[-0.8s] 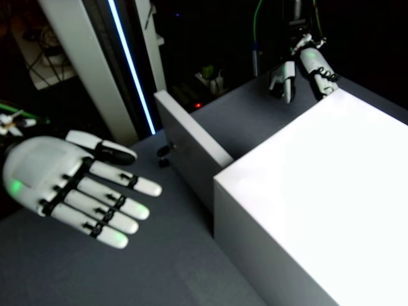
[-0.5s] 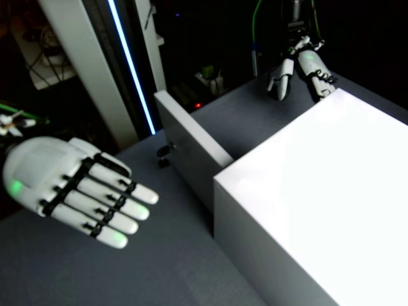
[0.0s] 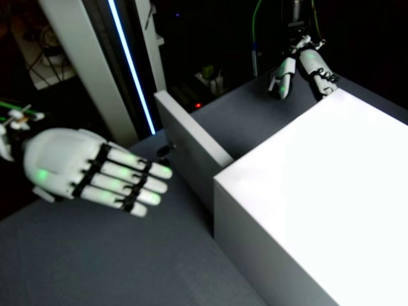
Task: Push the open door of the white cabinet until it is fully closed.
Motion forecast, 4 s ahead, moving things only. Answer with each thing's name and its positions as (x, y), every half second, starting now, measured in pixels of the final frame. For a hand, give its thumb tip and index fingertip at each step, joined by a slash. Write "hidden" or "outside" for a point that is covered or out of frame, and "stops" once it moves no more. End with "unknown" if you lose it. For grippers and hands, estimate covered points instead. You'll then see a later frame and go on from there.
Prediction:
white cabinet door: (194, 158) (194, 158) (201, 155) (221, 149) (244, 152) (262, 155) hidden hidden hidden
left robot hand: (139, 163)/(171, 173) (152, 157)/(181, 160) (161, 147)/(192, 150) (180, 142)/(210, 138) (206, 140)/(236, 135) (228, 140)/(257, 134) (232, 141)/(260, 136) (220, 131)/(251, 124) (194, 125)/(230, 117)
right robot hand: (282, 98)/(326, 99) (286, 96)/(333, 98) (288, 95)/(334, 97) (289, 94)/(335, 97) (291, 94)/(336, 97) (292, 94)/(337, 96) stops

